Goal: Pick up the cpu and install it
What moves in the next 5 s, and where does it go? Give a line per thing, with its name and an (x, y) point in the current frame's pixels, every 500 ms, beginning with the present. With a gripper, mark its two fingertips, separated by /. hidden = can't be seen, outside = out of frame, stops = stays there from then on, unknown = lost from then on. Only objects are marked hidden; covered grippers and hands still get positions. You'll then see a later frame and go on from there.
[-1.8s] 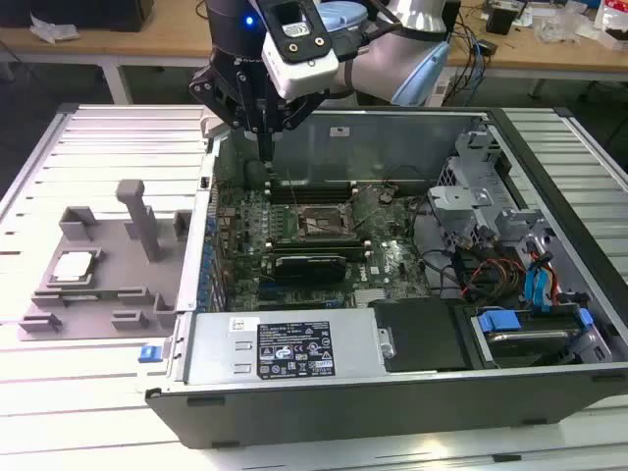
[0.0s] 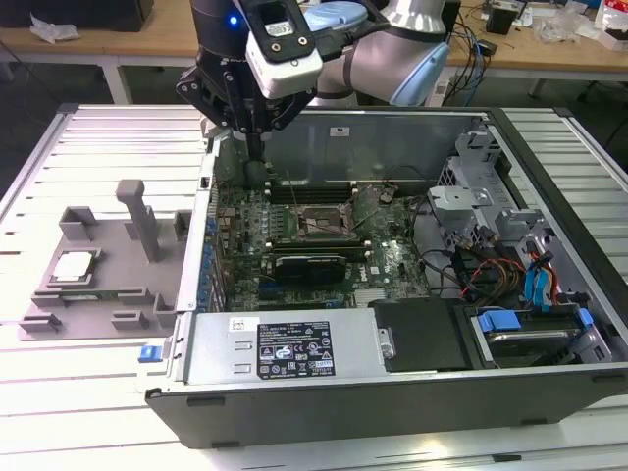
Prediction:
gripper: (258, 161)/(258, 161) (254, 162)/(253, 162) (247, 162)/(247, 162) (241, 162)/(241, 162) (236, 162)/(236, 162) (228, 162)/(228, 162) (217, 162)/(217, 162) (206, 163)/(206, 163) (195, 163)/(194, 163) (185, 163)/(184, 163) (175, 163)/(174, 163)

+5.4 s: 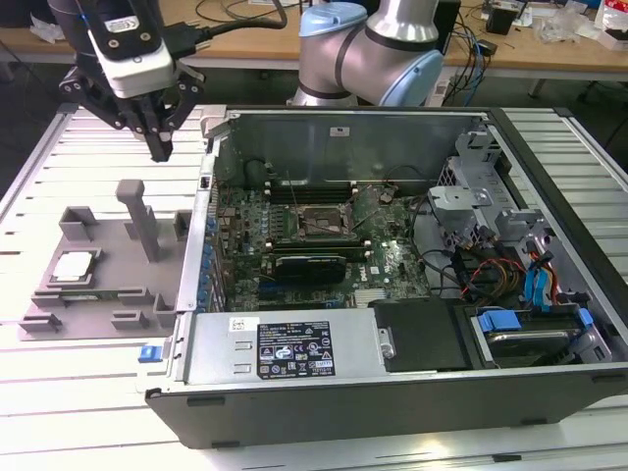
gripper: (167, 163)/(167, 163) (156, 163)/(155, 163) (144, 164)/(143, 164) (135, 164)/(134, 164) (125, 164)/(125, 164) (113, 164)/(112, 164) (100, 166)/(100, 166) (86, 168)/(86, 168) (68, 169)/(68, 169) (58, 170)/(58, 170) (47, 171)/(46, 171)

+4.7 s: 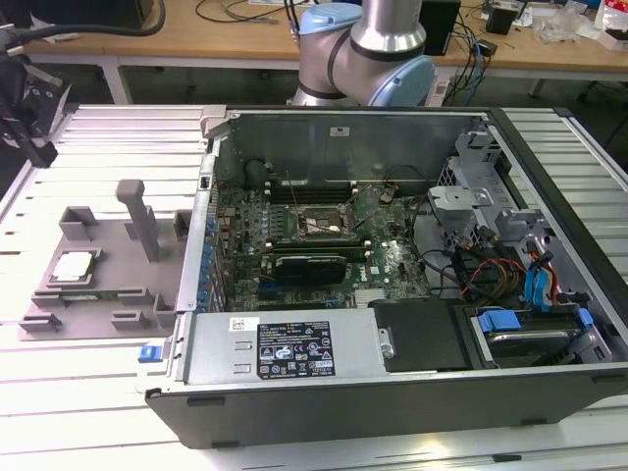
gripper: (54, 170)/(53, 170) (44, 175)/(44, 175) (47, 188)/(46, 188) (47, 195)/(47, 195) (49, 202)/(48, 202) (49, 202)/(49, 202) (50, 203)/(49, 203) (50, 203)/(49, 203) (49, 206)/(49, 206) (49, 208)/(49, 208) (49, 211)/(49, 211)

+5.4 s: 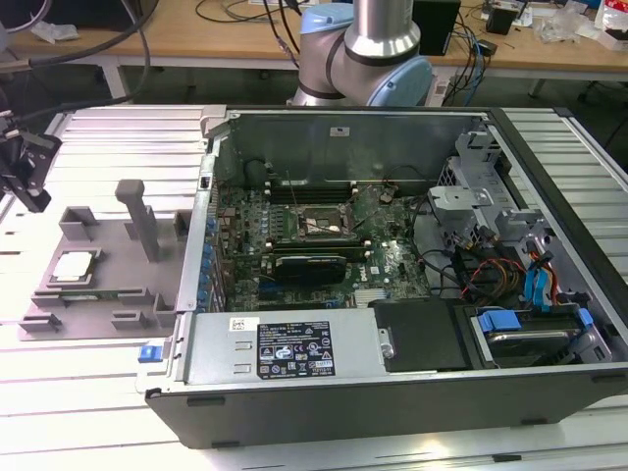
gripper: (49, 213)/(48, 213) (48, 215)/(48, 215) (48, 217)/(48, 217) (48, 219)/(48, 219) (49, 222)/(48, 222) (49, 224)/(49, 224) (51, 228)/(50, 228) (54, 233)/(54, 233) (57, 236)/(56, 236) (60, 241)/(60, 241) (64, 246)/(63, 246)

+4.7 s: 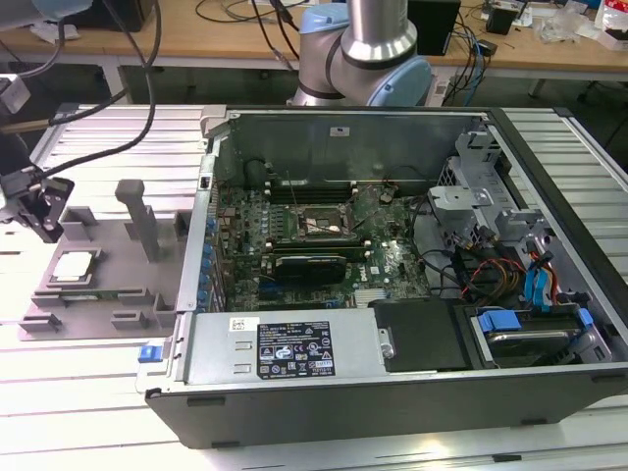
gripper: (61, 243)/(61, 243) (65, 248)/(65, 248) (70, 255)/(69, 255) (73, 260)/(72, 260) (77, 266)/(76, 266) (77, 266)/(76, 266) (79, 266)/(74, 266) (90, 265)/(62, 266) (97, 262)/(52, 266) stops

